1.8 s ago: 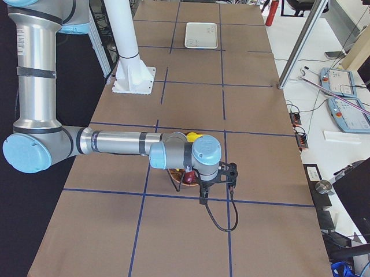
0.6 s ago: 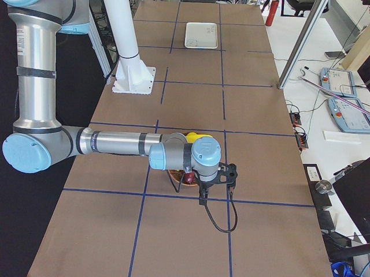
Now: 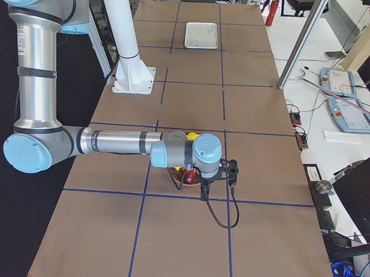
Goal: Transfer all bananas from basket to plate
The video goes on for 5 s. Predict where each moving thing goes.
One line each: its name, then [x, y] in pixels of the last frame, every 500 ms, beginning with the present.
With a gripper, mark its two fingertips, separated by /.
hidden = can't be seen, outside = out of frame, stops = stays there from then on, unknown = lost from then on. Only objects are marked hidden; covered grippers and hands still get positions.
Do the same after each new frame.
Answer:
yellow banana: [193, 162] [193, 162] [193, 162] [193, 162] [193, 162] [193, 162] [193, 162] [194, 160] [195, 158] [201, 157] [215, 134]
robot's right gripper: [207, 175]/[205, 196] [209, 161]/[209, 181] [192, 155]/[193, 175] [186, 153]/[185, 171] [183, 154]/[183, 170] [183, 153]/[184, 169] [183, 156]/[183, 169] [183, 160]/[183, 166] [186, 156]/[186, 163] [189, 160]/[190, 167] [213, 131]/[214, 138]

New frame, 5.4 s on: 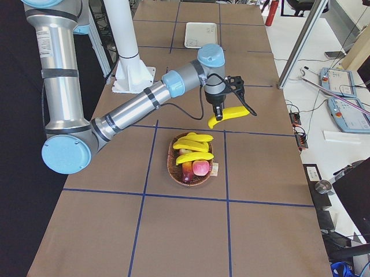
yellow banana: [228, 114] [223, 91] [218, 68] [214, 55] [210, 52] [207, 50] [206, 50] [206, 50] [205, 50] [209, 48] [216, 45]
robot's left gripper: outside/[214, 3] [219, 15]/[221, 16] [218, 30]/[222, 27] [217, 37]/[222, 33] [212, 43]/[216, 38] [210, 47]/[211, 43] [206, 52]/[207, 48] [206, 53]/[207, 49] [207, 53]/[207, 52] [209, 52]/[210, 51] [218, 47]/[219, 47]
robot's right gripper: [218, 95]/[219, 102] [214, 78]/[214, 84] [209, 62]/[209, 69] [200, 51]/[200, 57] [196, 48]/[197, 54] [196, 48]/[196, 54] [195, 48]/[195, 54] [193, 48]/[193, 54] [193, 45]/[193, 55] [193, 41]/[193, 56] [200, 43]/[200, 59]

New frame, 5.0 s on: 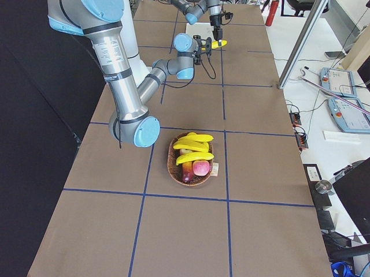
yellow banana: [216, 44] [210, 36] [204, 27] stops
robot's left gripper: [218, 47]/[219, 46] [216, 32]/[218, 32] [208, 26]/[209, 28] [206, 26]/[207, 27] [206, 24]/[207, 26] [206, 22]/[208, 26] [207, 19]/[210, 24] [209, 16]/[212, 19] stops
robot's right gripper: [200, 44]/[200, 59] [209, 61]/[208, 77] [212, 70]/[211, 85] [218, 83]/[217, 98] [218, 100]/[220, 115] [218, 104]/[220, 120] [217, 111]/[220, 127] [208, 123]/[210, 139] [196, 124]/[199, 140] [186, 134]/[188, 149] [182, 138]/[184, 152]

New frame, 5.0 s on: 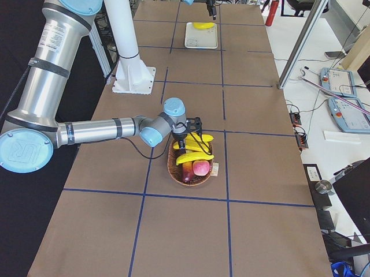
yellow banana: [191, 145] [191, 145] [191, 145] [192, 143] [197, 133] [206, 119] [220, 101] [219, 84] [216, 68] [213, 52] [211, 51]
robot's left gripper: [210, 16]/[213, 20] [210, 16]/[213, 20] [210, 16]/[213, 20] [210, 16]/[213, 20] [210, 16]/[214, 19] [210, 16]/[214, 20] [218, 22]/[223, 24] [216, 36]/[222, 33] [215, 36]/[221, 32] [214, 43]/[220, 38] [211, 48]/[217, 44]
robot's right gripper: [182, 138]/[184, 152] [181, 139]/[182, 152] [180, 141]/[182, 151] [182, 142]/[183, 149] [185, 133]/[186, 140] [193, 115]/[193, 123] [207, 101]/[208, 109] [210, 72]/[211, 79] [204, 54]/[205, 61] [200, 50]/[200, 56] [197, 49]/[197, 55]

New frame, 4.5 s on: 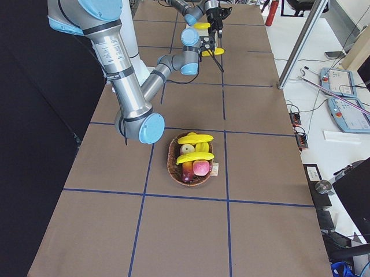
yellow banana: [213, 52] [211, 51] [209, 51] [209, 51] [209, 51] [209, 50] [210, 48] [212, 47] [212, 43] [208, 32] [204, 27]
robot's left gripper: [214, 43]/[220, 38] [211, 48]/[217, 43] [208, 51]/[213, 47] [206, 52]/[212, 48] [205, 55]/[210, 50] [207, 56]/[209, 53] [208, 55]/[209, 54] [211, 54]/[213, 53] [212, 43]/[214, 43] [208, 33]/[209, 35] [205, 28]/[206, 30]
robot's right gripper: [200, 50]/[201, 56] [197, 49]/[198, 55] [196, 48]/[197, 55] [196, 48]/[197, 55] [196, 48]/[197, 55] [196, 48]/[197, 55] [195, 43]/[196, 57] [195, 42]/[197, 57] [200, 46]/[201, 61] [204, 53]/[204, 68] [207, 58]/[206, 74]

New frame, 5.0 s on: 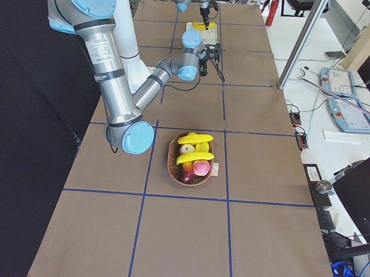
yellow banana: [195, 138] [195, 138] [195, 138] [195, 138] [195, 138] [196, 138] [196, 138] [196, 138] [198, 135] [202, 128] [205, 99]
robot's left gripper: [205, 28]/[206, 30] [205, 28]/[205, 30] [204, 25]/[206, 30] [206, 22]/[208, 28] [210, 21]/[212, 27] [210, 21]/[213, 27] [210, 21]/[213, 27] [210, 21]/[213, 27] [210, 21]/[213, 27] [211, 21]/[213, 26] [212, 24]/[216, 28]
robot's right gripper: [207, 59]/[206, 74] [203, 83]/[203, 97] [200, 100]/[202, 114] [196, 112]/[198, 126] [189, 122]/[190, 137] [186, 129]/[187, 144] [185, 131]/[186, 145] [185, 135]/[186, 144] [189, 133]/[189, 138] [192, 119]/[192, 125] [200, 92]/[201, 98]

